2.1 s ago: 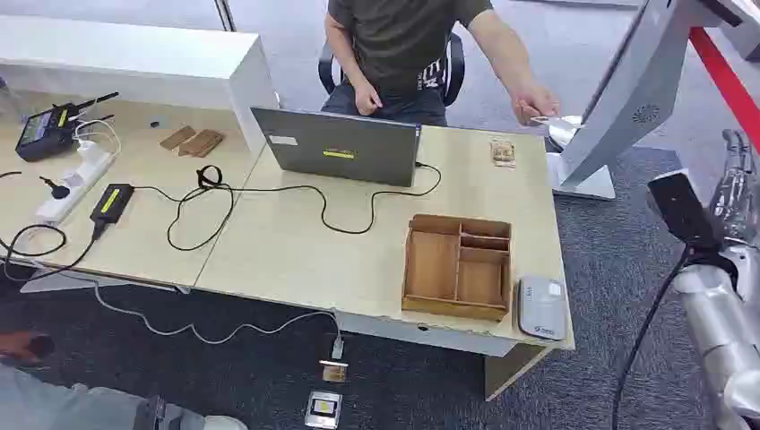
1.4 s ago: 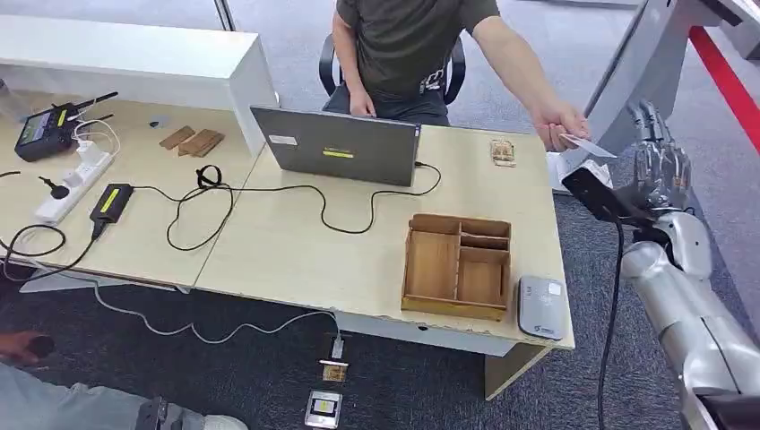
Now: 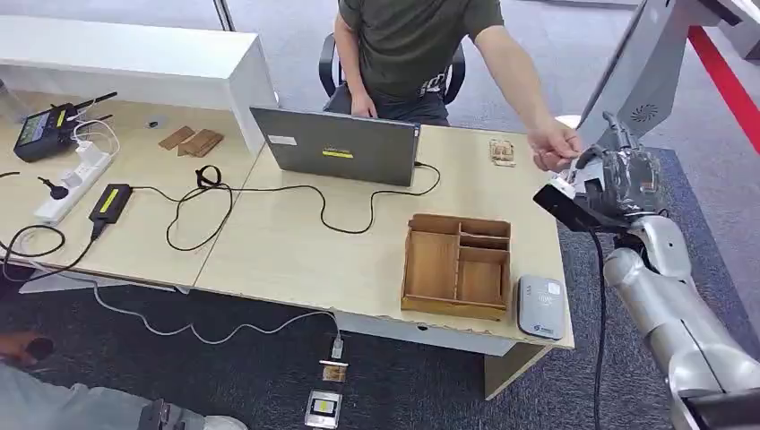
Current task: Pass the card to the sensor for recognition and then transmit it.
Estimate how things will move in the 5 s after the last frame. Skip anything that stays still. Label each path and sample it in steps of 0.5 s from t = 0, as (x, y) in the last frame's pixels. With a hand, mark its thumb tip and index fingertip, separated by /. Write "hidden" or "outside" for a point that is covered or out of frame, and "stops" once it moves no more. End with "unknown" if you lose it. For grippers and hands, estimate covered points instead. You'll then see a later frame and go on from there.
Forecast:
white ID card: (585, 173) (586, 179) (585, 200) (569, 236) (555, 254) (564, 255) (579, 269) (580, 301) (578, 307) (544, 229) (492, 171)
robot hand: (590, 183)/(577, 165) (590, 188)/(578, 171) (589, 211)/(577, 193) (572, 247)/(560, 231) (558, 265)/(546, 249) (568, 268)/(556, 251) (581, 281)/(570, 265) (583, 313)/(572, 297) (581, 318)/(569, 301) (548, 243)/(535, 225) (497, 185)/(482, 168)
human hand on the left: (376, 116)/(369, 121) (377, 116)/(370, 121) (379, 117)/(371, 122) (376, 71)/(374, 74) (373, 0)/(379, 2) (379, 0)/(385, 1) (379, 0)/(386, 1) (382, 0)/(387, 3) (379, 4)/(381, 12) (388, 21)/(388, 30) (387, 40)/(387, 47)
human hand on the right: (579, 150)/(571, 158) (490, 151)/(492, 161) (451, 152)/(458, 162) stops

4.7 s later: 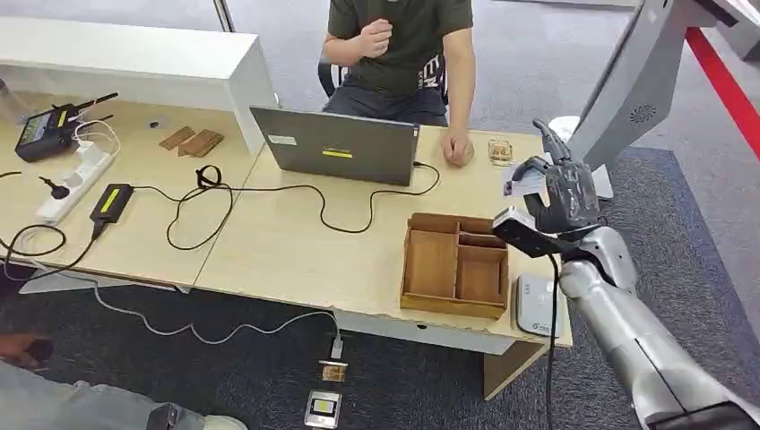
white ID card: (524, 181) (470, 165) (474, 160) (478, 156) (477, 151) (459, 124) (454, 135) (453, 144) hidden hidden hidden
robot hand: (528, 196)/(514, 178) (476, 178)/(461, 162) (480, 173)/(465, 157) (484, 167)/(469, 153) (480, 163)/(468, 147) (446, 178)/(450, 117) (461, 173)/(471, 100) (538, 186)/(550, 135) (556, 246)/(564, 182) (552, 302)/(558, 219) (536, 312)/(546, 223)
human hand on the left: (391, 26)/(391, 34) (385, 49)/(385, 55) (380, 57)/(379, 63) (376, 66)/(374, 72) (372, 72)/(369, 78) (373, 71)/(369, 78) (380, 70)/(378, 77) (382, 72)/(379, 79) (385, 82)/(381, 88) (391, 92)/(386, 98) (399, 99)/(393, 106)
human hand on the right: (448, 152)/(455, 162) (448, 152)/(455, 162) (449, 144)/(460, 156) (449, 137)/(465, 151) (447, 128)/(466, 146) (451, 108)/(463, 121) (453, 123)/(461, 131) (441, 127)/(447, 139) (435, 136)/(444, 153) (433, 144)/(444, 164) (434, 145)/(445, 164)

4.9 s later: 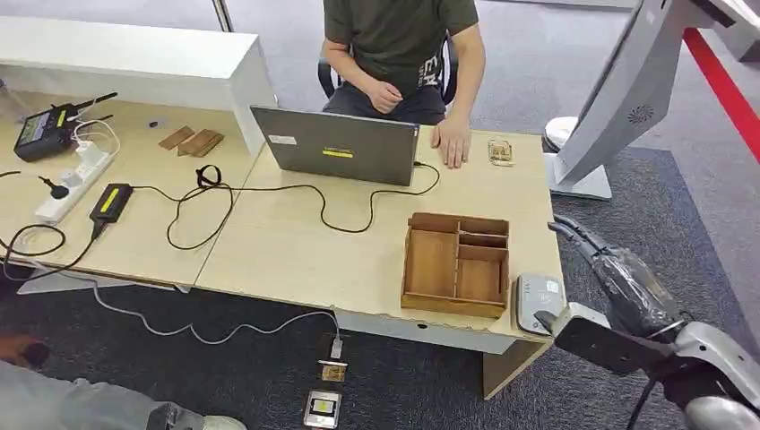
robot hand: (538, 315)/(549, 225) (526, 301)/(534, 217) (515, 286)/(519, 209) (503, 272)/(503, 201) (488, 264)/(487, 199) (473, 256)/(471, 197) (461, 248)/(459, 194) (462, 242)/(460, 187) (460, 240)/(458, 185) (456, 243)/(454, 190) (457, 243)/(457, 191)
human hand on the left: (400, 97)/(394, 105) (394, 104)/(388, 110) (388, 111)/(381, 116) (381, 118)/(374, 122) (381, 118)/(374, 122) (380, 118)/(373, 122) (381, 116)/(373, 122) (385, 110)/(372, 119) (388, 109)/(372, 118) stops

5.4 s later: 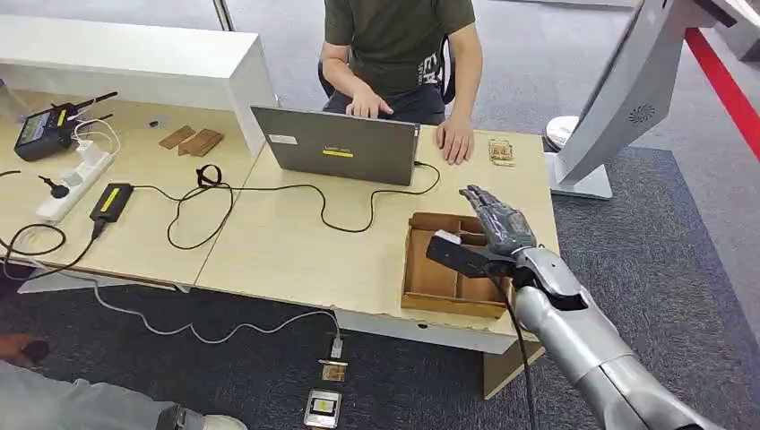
robot hand: (458, 242)/(460, 191) (462, 247)/(464, 196) (480, 239)/(484, 189) (486, 235)/(492, 185) (473, 236)/(475, 186) (470, 239)/(473, 189) (474, 241)/(476, 192) (475, 242)/(477, 193) (476, 242)/(478, 204) (479, 241)/(480, 225) (479, 240)/(480, 228)
human hand on the left: (392, 112)/(374, 120) (392, 114)/(374, 121) (392, 114)/(374, 121) (393, 112)/(375, 120) (394, 99)/(379, 115) (393, 109)/(376, 120) (392, 96)/(379, 114) (395, 100)/(388, 116) (397, 103)/(393, 118) stops

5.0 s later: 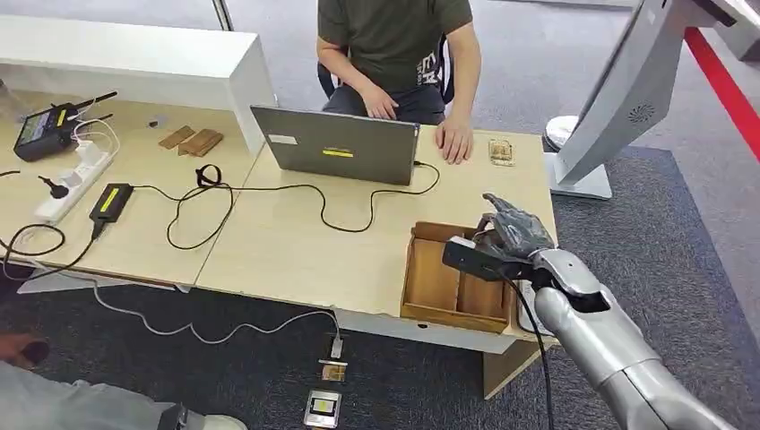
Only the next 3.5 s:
tan card: (484, 240) (492, 227) (500, 214) (501, 201) (492, 188) (482, 175) (493, 173) (495, 169)
robot hand: (479, 240)/(480, 228) (495, 223)/(491, 213) (511, 205)/(502, 197) (515, 190)/(503, 182) (501, 177)/(491, 166) (487, 165)/(479, 151) (500, 165)/(490, 147) (492, 179)/(487, 138)
human hand on the left: (397, 106)/(394, 119) (397, 107)/(394, 119) (397, 108)/(394, 120) (394, 109)/(391, 120) (388, 113)/(382, 121) (382, 116)/(374, 121) stops
human hand on the right: (438, 146)/(444, 160) (438, 146)/(444, 160) (437, 146)/(444, 160) (439, 146)/(448, 161) (445, 147)/(457, 162) (450, 147)/(466, 164) (476, 160)/(492, 164) (475, 145)/(492, 159)

